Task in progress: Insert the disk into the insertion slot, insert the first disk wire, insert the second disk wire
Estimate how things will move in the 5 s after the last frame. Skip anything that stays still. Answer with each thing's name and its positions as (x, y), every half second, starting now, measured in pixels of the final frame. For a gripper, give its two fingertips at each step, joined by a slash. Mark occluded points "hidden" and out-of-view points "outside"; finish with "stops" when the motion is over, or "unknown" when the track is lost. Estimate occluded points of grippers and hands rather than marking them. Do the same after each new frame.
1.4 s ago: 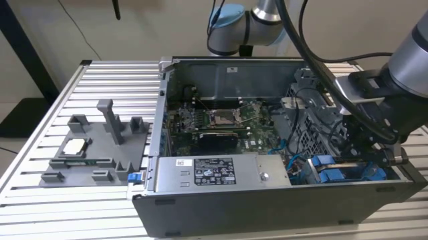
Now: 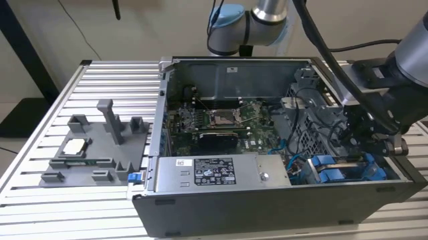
gripper: (346, 140)/(347, 143) (343, 133)/(344, 136) (343, 133)/(344, 135) (344, 135)/(344, 135) (346, 137)/(346, 137) (348, 143)/(348, 143) (350, 148)/(350, 148) (350, 151)/(350, 151) (348, 154)/(348, 154) (347, 153)/(347, 154) (350, 148)/(350, 149)

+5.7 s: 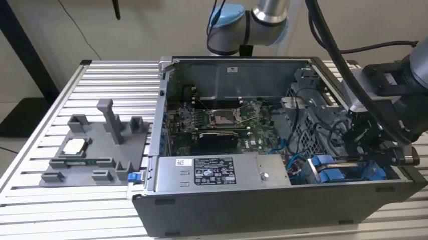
gripper: (348, 138)/(353, 149) (347, 133)/(350, 142) (349, 137)/(350, 140) (350, 140)/(351, 143) (349, 143)/(350, 146) (348, 145)/(349, 148) (346, 148)/(348, 151) stops

